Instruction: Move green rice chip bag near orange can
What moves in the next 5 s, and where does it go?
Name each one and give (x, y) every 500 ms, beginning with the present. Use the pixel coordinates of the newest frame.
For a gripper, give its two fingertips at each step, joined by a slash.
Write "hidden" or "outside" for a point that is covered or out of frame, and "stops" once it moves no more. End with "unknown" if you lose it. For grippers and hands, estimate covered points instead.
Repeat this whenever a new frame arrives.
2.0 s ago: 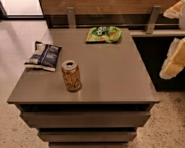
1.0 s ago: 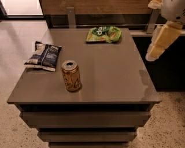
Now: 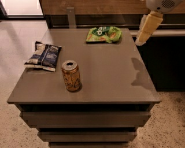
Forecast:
robot gripper: (138, 43)/(138, 0) (130, 35)/(130, 0) (125, 34)/(125, 0) (121, 36)/(121, 1) (115, 39)/(116, 5) (109, 41)/(112, 9) (106, 41)/(110, 12) (104, 42)/(108, 15) (104, 42)/(108, 20) (105, 42)/(109, 25) (106, 42)/(109, 30)

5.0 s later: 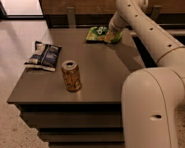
green rice chip bag: (104, 35) (104, 34) (103, 31) (101, 29) (99, 29) (100, 33) (100, 34) (103, 37) (104, 41) (105, 45) (105, 51)
robot gripper: (106, 42)/(109, 30) (106, 38)/(108, 32) (106, 34)/(107, 29) (104, 31)/(105, 27) (103, 31)/(104, 26) (105, 34)/(105, 28) (105, 35)/(106, 29) (109, 37)/(109, 31) (111, 41)/(111, 34) (112, 45)/(111, 38) (112, 50)/(111, 42)

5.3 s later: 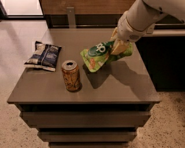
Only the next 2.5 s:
green rice chip bag: (105, 54) (104, 58) (101, 61) (101, 62) (101, 62) (103, 68)
robot gripper: (112, 53)/(111, 45) (111, 57)/(110, 48) (108, 60)/(107, 51) (108, 61)/(107, 52) (107, 60)/(106, 51) (110, 70)/(106, 38)

